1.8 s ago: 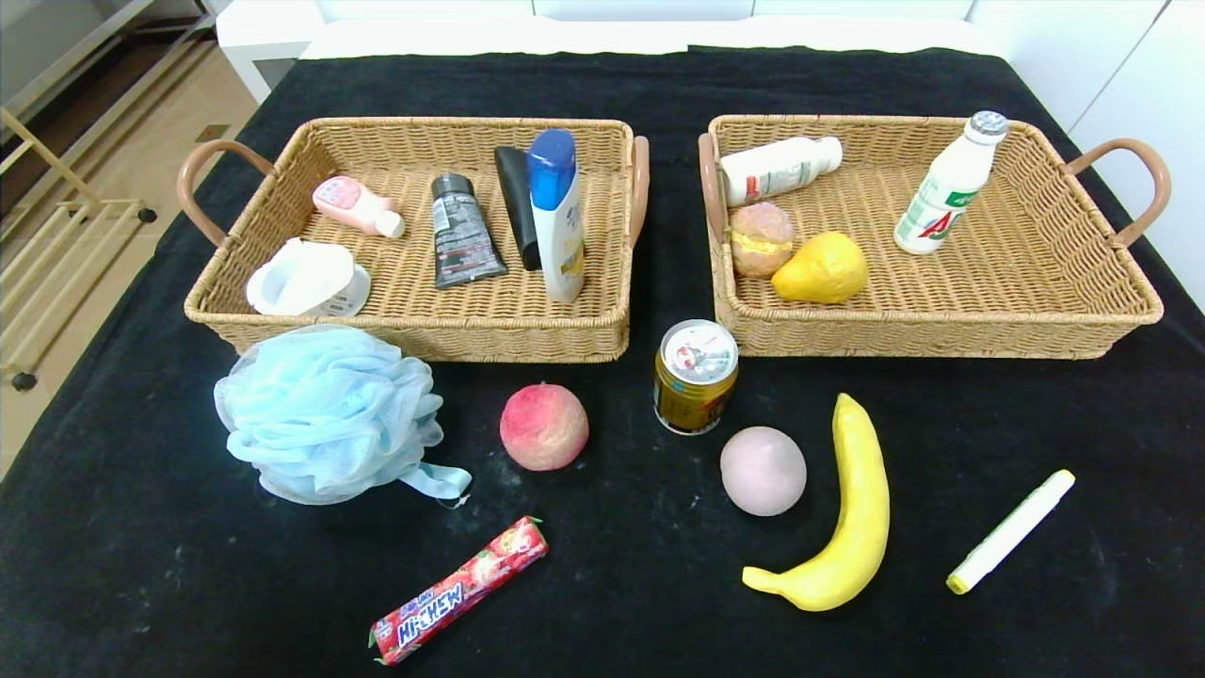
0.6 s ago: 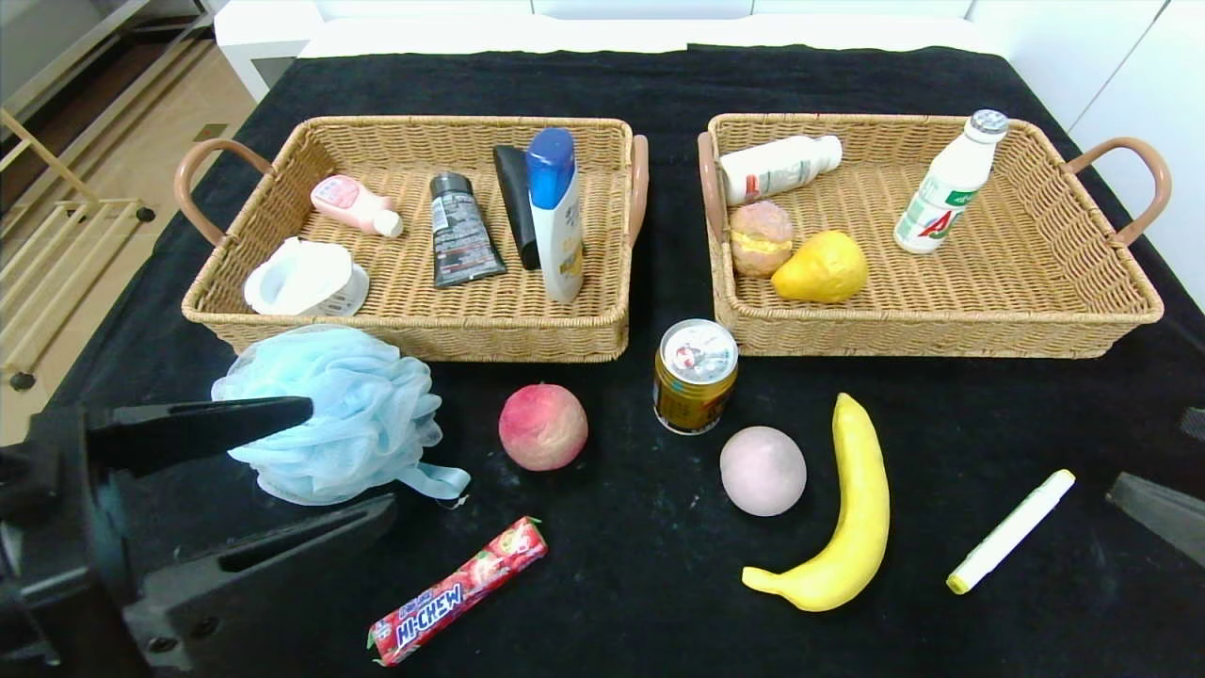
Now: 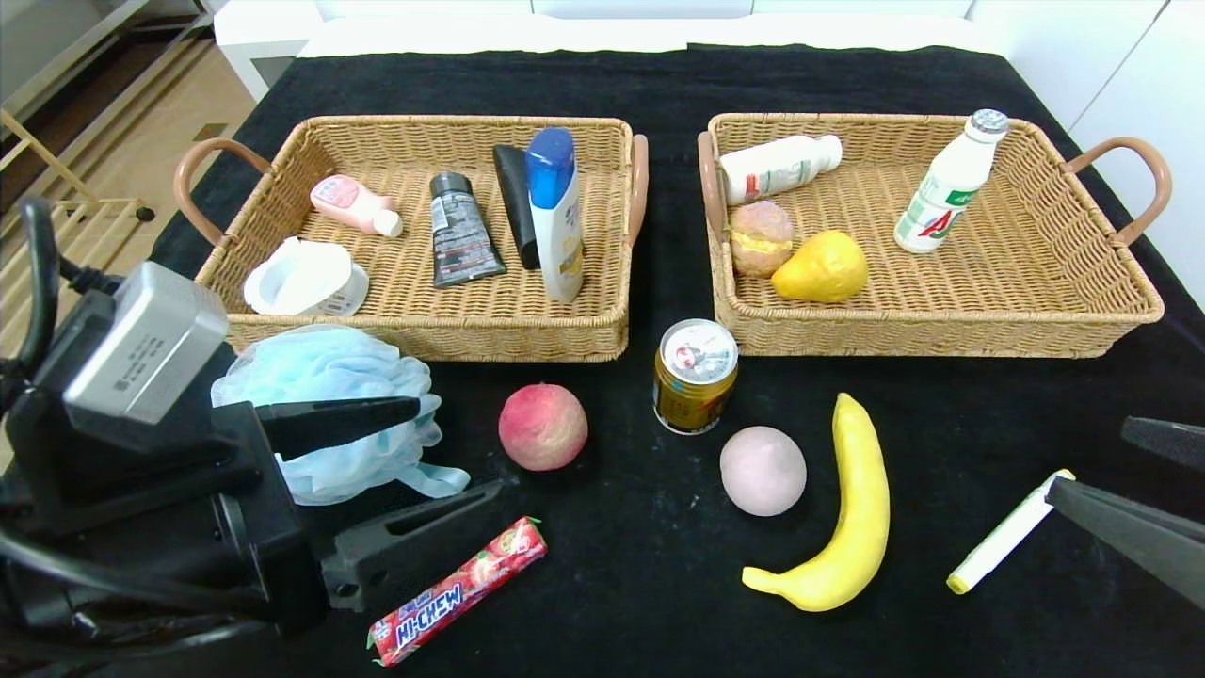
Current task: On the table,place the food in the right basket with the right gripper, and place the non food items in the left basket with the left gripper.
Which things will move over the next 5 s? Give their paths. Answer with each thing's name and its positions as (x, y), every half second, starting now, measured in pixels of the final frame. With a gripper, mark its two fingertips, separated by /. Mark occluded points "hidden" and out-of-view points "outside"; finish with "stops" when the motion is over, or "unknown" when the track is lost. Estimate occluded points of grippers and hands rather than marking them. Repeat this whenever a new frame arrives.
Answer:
yellow banana: (847, 522) (847, 522) (847, 522) (847, 522) (847, 522) (847, 522) (849, 523) (853, 525) (856, 527) (881, 492) (908, 451)
robot's left gripper: (414, 409)/(488, 495) (411, 419)/(485, 509) (394, 415)/(468, 508) (391, 410)/(465, 502) (380, 398)/(458, 490) (376, 397)/(454, 489) stops
robot's right gripper: (1060, 487)/(1131, 429) (1056, 505)/(1127, 448) (1037, 489)/(1127, 461) (935, 449)/(1053, 447) (851, 480)/(972, 481) (826, 500)/(944, 502) (814, 510)/(930, 511) (833, 515)/(902, 516) (847, 519)/(888, 520) (848, 522)/(890, 522) (876, 511)/(920, 513)

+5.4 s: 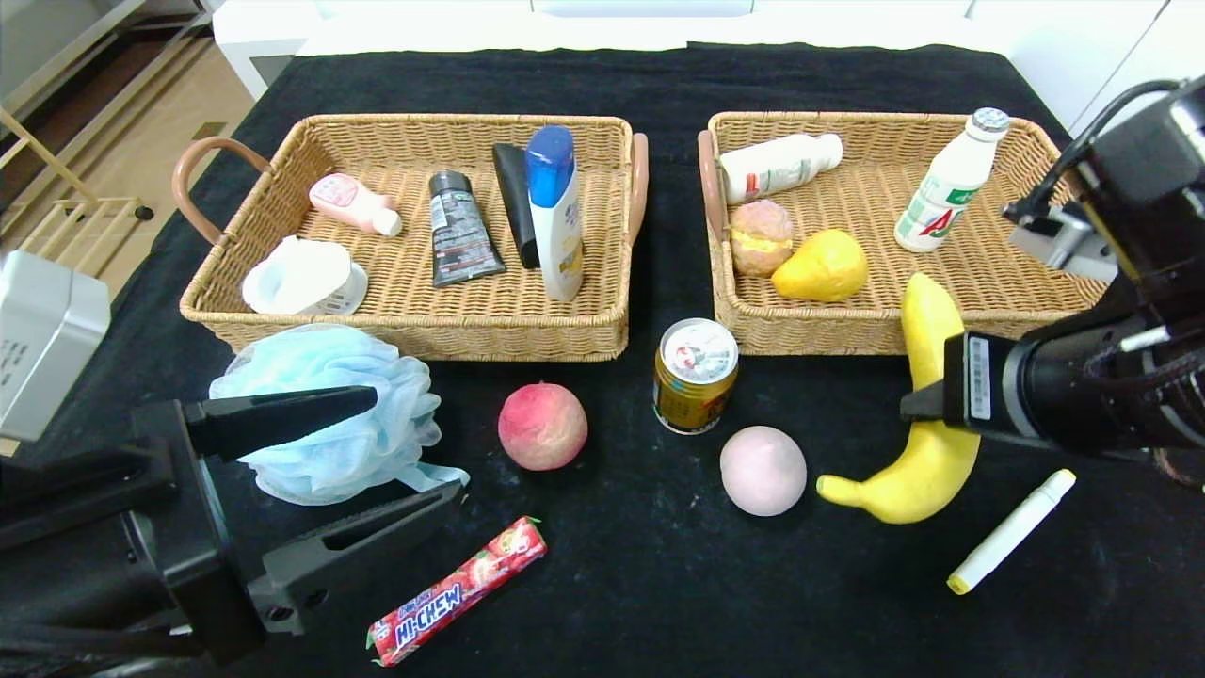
yellow banana: (930, 418) (966, 297) (963, 239) (955, 216) (939, 235) (940, 253) (949, 259) stops
robot's left gripper: (371, 398)/(448, 494) (369, 398)/(446, 495) (369, 400)/(446, 499) (362, 396)/(440, 496) (362, 395)/(439, 496) (359, 396)/(437, 499) (359, 398)/(437, 501) (357, 398)/(434, 501) (353, 394)/(431, 496) (334, 378)/(413, 481) (335, 381)/(414, 483)
robot's right gripper: (913, 409)/(958, 418) (952, 288)/(994, 305) (964, 246)/(1001, 266) (945, 218)/(978, 240) (942, 213)/(975, 235) (922, 206)/(988, 250) (906, 248)/(1002, 289) (861, 337)/(976, 359) (801, 425)/(923, 425) (751, 460)/(872, 448) (737, 467)/(856, 453)

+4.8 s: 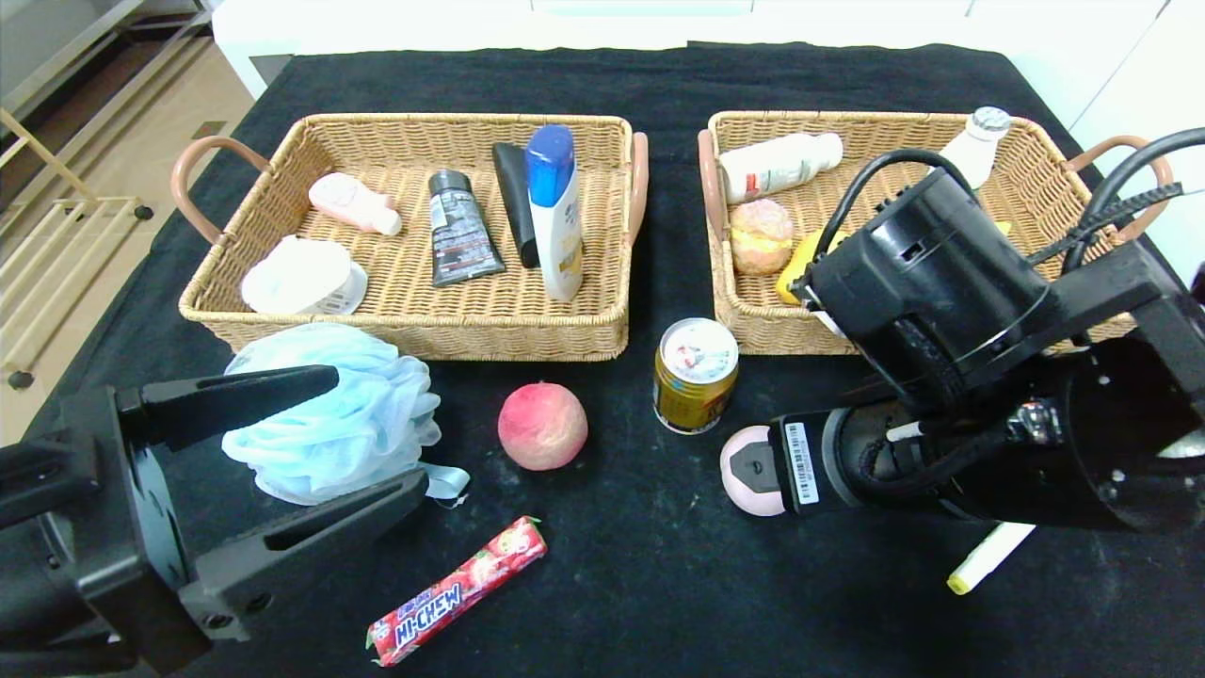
pale pink egg: (763, 471) (763, 471) (763, 471) (763, 471) (772, 472) (776, 478) (782, 471) (809, 429) (844, 354) (866, 278) (861, 246)
robot's right gripper: (742, 465)/(862, 451) (725, 465)/(842, 453) (719, 461)/(834, 450) (721, 463)/(819, 454) (764, 462)/(780, 460) (766, 466)/(775, 466) (769, 461)/(778, 460) (799, 421)/(808, 421) (839, 334)/(848, 335) (864, 258)/(873, 259) (850, 195)/(859, 196)

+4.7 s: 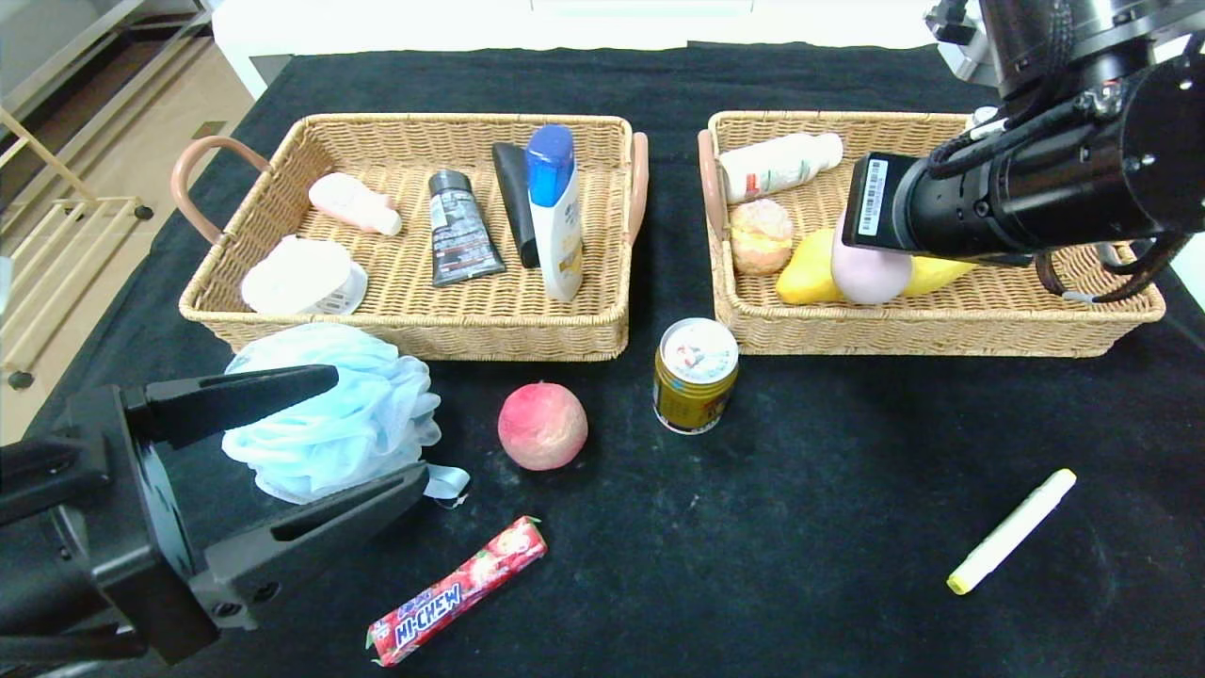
pale pink egg: (872, 254) (856, 242) (841, 229) (811, 242) (769, 291) (766, 294) hidden hidden hidden hidden (766, 294)
robot's right gripper: (868, 231)/(877, 233) (842, 196)/(851, 198) (833, 208)/(842, 210) (806, 208)/(862, 218) (790, 206)/(878, 221) (768, 232)/(876, 244) (701, 283)/(827, 282) (639, 331)/(764, 324) (639, 352)/(756, 343) (643, 364)/(755, 354) (635, 361)/(744, 356)

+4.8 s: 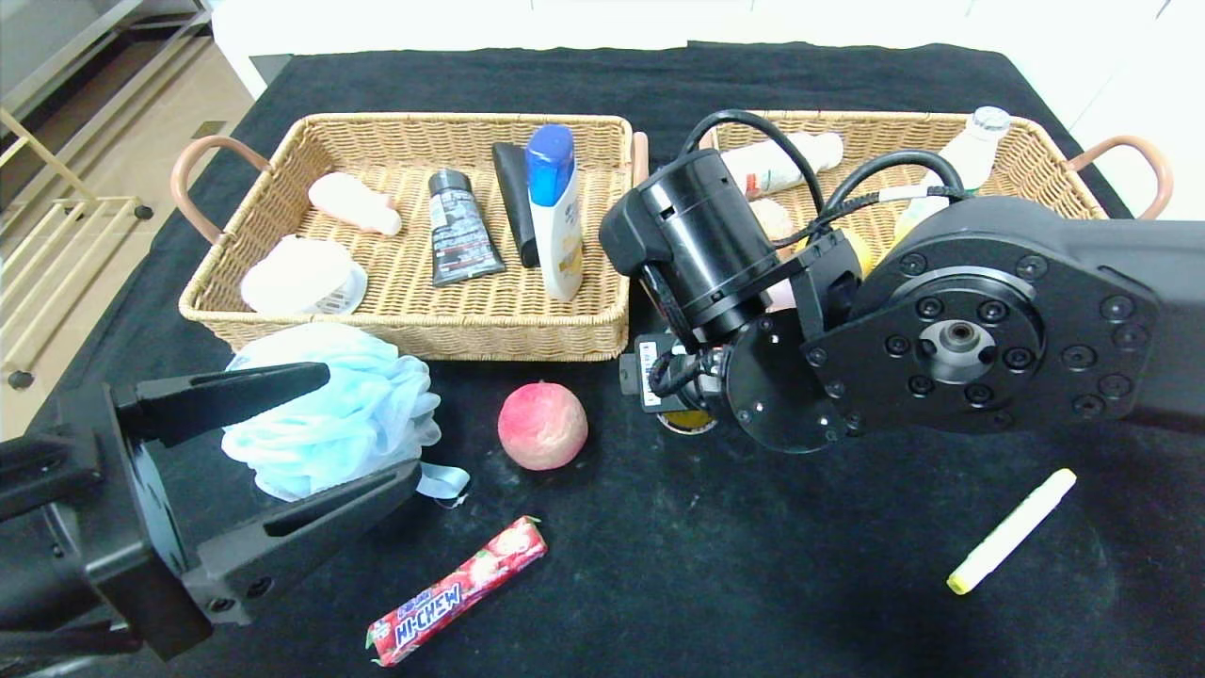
gold drink can: (695, 377) (693, 377) (691, 377) (696, 371) (703, 365) (729, 328) (777, 257) (814, 198) (827, 164) (841, 155) (858, 187)
white drink bottle with green label: (949, 185) (949, 185) (949, 185) (949, 185) (949, 185) (949, 185) hidden hidden hidden (1039, 181) (1038, 192)
robot's right gripper: (641, 365)/(751, 358) (632, 365)/(740, 359) (650, 366)/(725, 362) (650, 368)/(725, 364) (655, 369)/(730, 364) (691, 330)/(775, 329) (757, 263)/(843, 271) (774, 183)/(856, 196) (786, 141)/(862, 153) (805, 141)/(879, 152) (799, 140)/(888, 154)

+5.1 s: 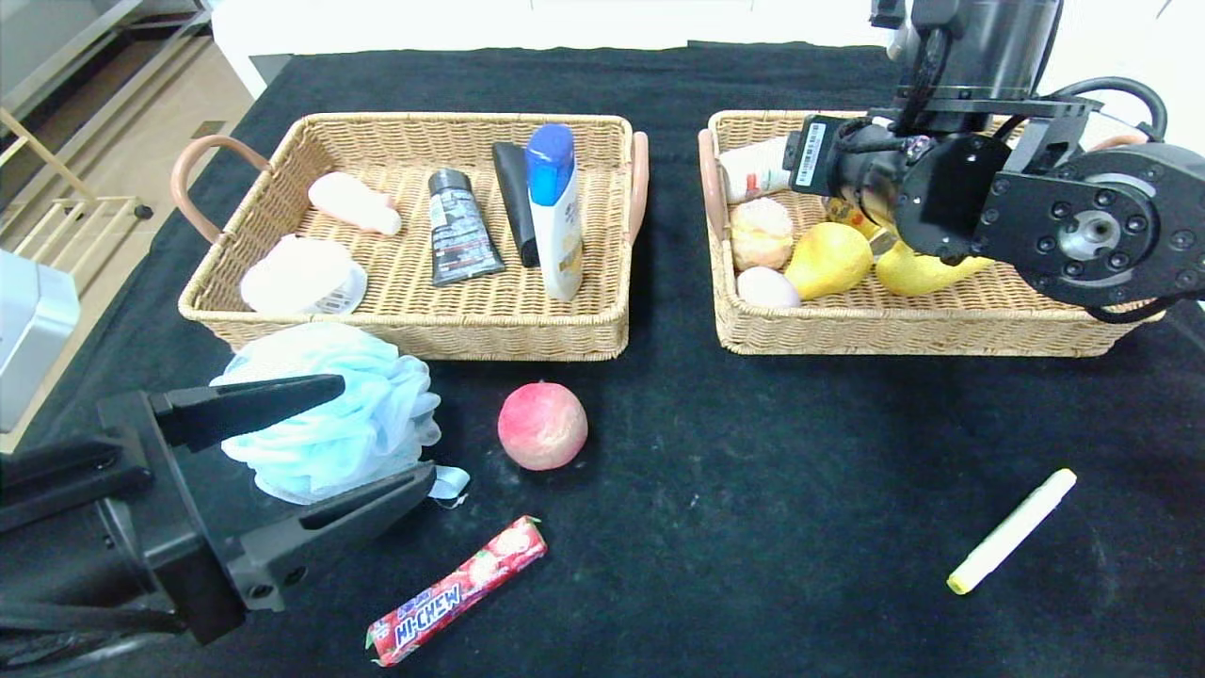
robot's right gripper: (796, 142)/(889, 156) (792, 162)/(894, 175) (818, 217)/(931, 222) (914, 284)/(1047, 285) (985, 394)/(1127, 427) (985, 469)/(1114, 523) (955, 487)/(1076, 546) (944, 497)/(1060, 556) (967, 528)/(1023, 555) (970, 536)/(1019, 560) (980, 548)/(1009, 562)

